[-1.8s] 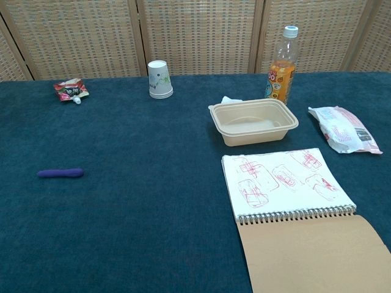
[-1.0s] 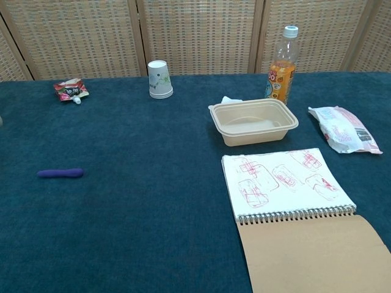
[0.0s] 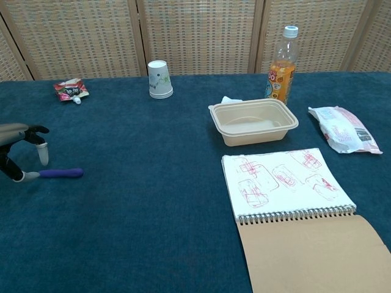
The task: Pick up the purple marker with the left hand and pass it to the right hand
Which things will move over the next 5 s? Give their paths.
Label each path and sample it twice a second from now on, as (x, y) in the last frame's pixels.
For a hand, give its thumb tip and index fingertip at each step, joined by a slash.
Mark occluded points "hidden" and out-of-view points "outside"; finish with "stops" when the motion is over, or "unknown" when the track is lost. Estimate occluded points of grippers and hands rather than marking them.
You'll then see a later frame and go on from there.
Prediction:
purple clay-like stick: (61, 173) (61, 173) (61, 173) (61, 173) (62, 173) (61, 173) (60, 171) (60, 159) (76, 129) (145, 80) (229, 54)
left robot hand: (39, 175)/(45, 165) (46, 178)/(51, 168) (46, 178)/(50, 169) (45, 179)/(48, 170) (47, 177)/(50, 170) (47, 177)/(48, 171) (46, 175)/(47, 168) (47, 164)/(47, 158) (66, 143)/(66, 135) (137, 101)/(136, 93) (219, 82)/(216, 74)

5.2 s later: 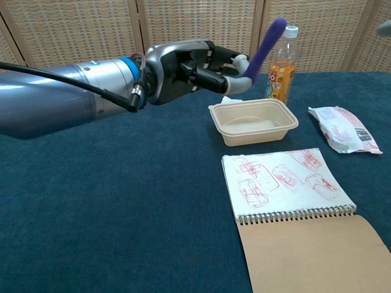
purple clay-like stick: (264, 52) (279, 64) (275, 73) (276, 74) (274, 77) (271, 80) (272, 82) (274, 84) (275, 85) stops
left robot hand: (251, 82)/(248, 74) (266, 93)/(261, 86) (263, 100)/(259, 94) (265, 102)/(260, 95) (263, 104)/(258, 98) (263, 108)/(258, 101) (264, 111)/(260, 104) (266, 113)/(262, 107) (267, 113)/(262, 106) (266, 111)/(263, 104) (260, 107)/(257, 100)
right robot hand: (378, 31)/(357, 0) (341, 46)/(318, 21) (316, 60)/(296, 39) (291, 67)/(275, 51) (283, 65)/(270, 51) (282, 65)/(271, 53) (282, 64)/(272, 54) (283, 65)/(275, 57) (284, 67)/(278, 60) (287, 63)/(280, 62) (291, 62)/(285, 62)

